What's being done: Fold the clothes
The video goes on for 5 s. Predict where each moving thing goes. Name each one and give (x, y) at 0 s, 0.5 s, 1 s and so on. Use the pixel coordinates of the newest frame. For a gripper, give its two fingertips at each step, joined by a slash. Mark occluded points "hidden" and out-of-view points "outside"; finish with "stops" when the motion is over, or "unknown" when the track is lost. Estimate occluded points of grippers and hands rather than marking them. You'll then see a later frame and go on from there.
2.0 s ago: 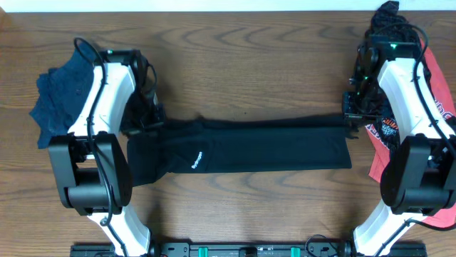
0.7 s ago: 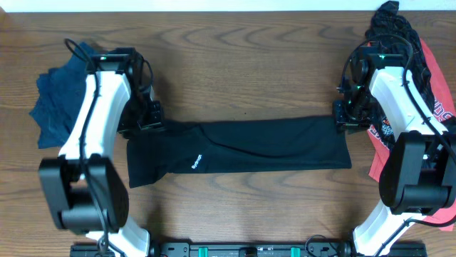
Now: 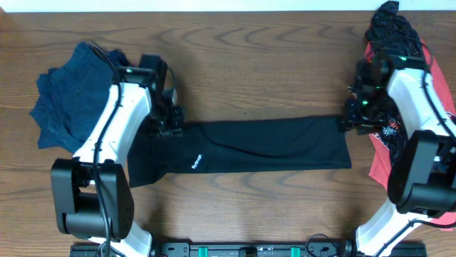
robot's left gripper: (165, 142)/(183, 139) (168, 152)/(185, 148) (168, 151)/(185, 148) (167, 152)/(185, 148) (164, 145)/(185, 141) stops
robot's right gripper: (342, 131)/(358, 133) (328, 139)/(352, 142) (325, 143)/(335, 144) (332, 144)/(332, 144) (353, 122)/(353, 122) (293, 124)/(293, 124) (263, 135)/(273, 131) (284, 127)/(293, 125) (270, 150)/(277, 148) (264, 150)/(274, 146) (269, 114)/(277, 112)

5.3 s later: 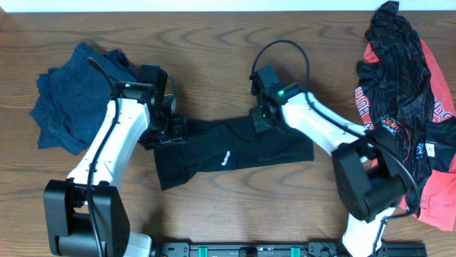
black shirt with white logo: (231, 146) (229, 146) (230, 145) (232, 144) (228, 142) (213, 140) (224, 139) (231, 139) (237, 138) stops
robot's left gripper: (164, 146)/(184, 142) (161, 147)/(185, 142) (158, 153)/(186, 149) (163, 159)/(188, 155) (181, 154)/(182, 154) (155, 136)/(155, 136) (204, 125)/(205, 125) (238, 135)/(239, 135) (255, 132)/(265, 134) (192, 104)/(203, 104) (197, 119)/(207, 118)
robot's right gripper: (258, 124)/(266, 122) (248, 127)/(261, 123) (278, 101)/(295, 98) (281, 103)/(299, 101) (282, 105)/(299, 103) (303, 105)/(321, 104) (316, 107)/(334, 108) (316, 108)/(334, 109) (316, 108)/(334, 109) (271, 114)/(286, 108) (252, 134)/(263, 129)

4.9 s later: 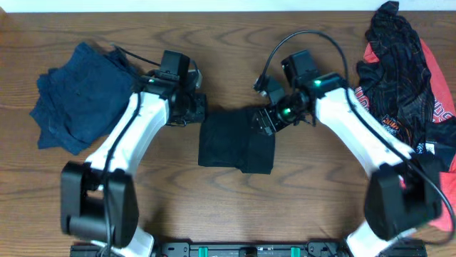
black shirt with white logo: (237, 139) (237, 140) (235, 143) (230, 146) (228, 148) (236, 143) (237, 143) (246, 148) (175, 107) (111, 82) (103, 91)
robot's left gripper: (196, 118)/(206, 116) (197, 131)/(206, 129) (185, 150)/(194, 147) (181, 115)/(198, 113) (189, 161)/(197, 160) (178, 140)/(200, 136) (198, 127)/(218, 121) (233, 138)/(234, 137) (164, 93)/(166, 93) (84, 75)/(86, 74) (56, 104)/(84, 84)
robot's right gripper: (251, 129)/(262, 123) (265, 132)/(280, 129) (273, 117)/(290, 113) (259, 135)/(274, 129) (260, 148)/(273, 143) (267, 128)/(285, 122) (271, 113)/(292, 105) (272, 113)/(293, 105) (275, 113)/(297, 105) stops

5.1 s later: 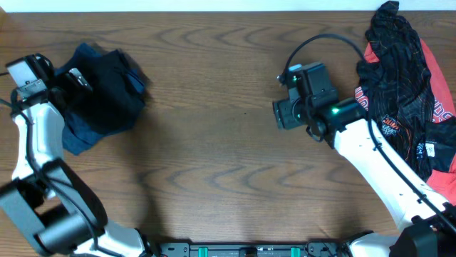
robot's left gripper: (54, 100)/(82, 80) (125, 103)/(160, 98) (109, 124)/(152, 123) (115, 159)/(156, 156) (118, 168)/(158, 165) (118, 168)/(158, 165) (118, 168)/(158, 165) (118, 168)/(158, 165) (118, 168)/(158, 165) (117, 177)/(156, 173) (121, 146)/(159, 143)
robot's right gripper: (276, 106)/(301, 99) (316, 79)/(352, 82) (361, 103)/(405, 112) (355, 159)/(397, 168) (350, 176)/(391, 186) (343, 155)/(386, 153) (324, 146)/(364, 138) stops

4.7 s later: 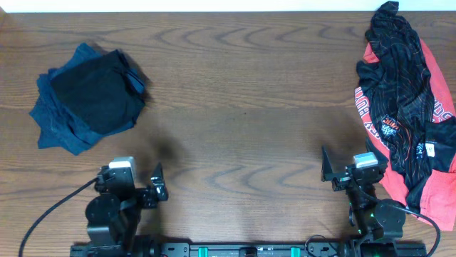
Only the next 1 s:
robot's left gripper: (122, 168)/(159, 164) (123, 145)/(160, 143) (123, 146)/(160, 144)

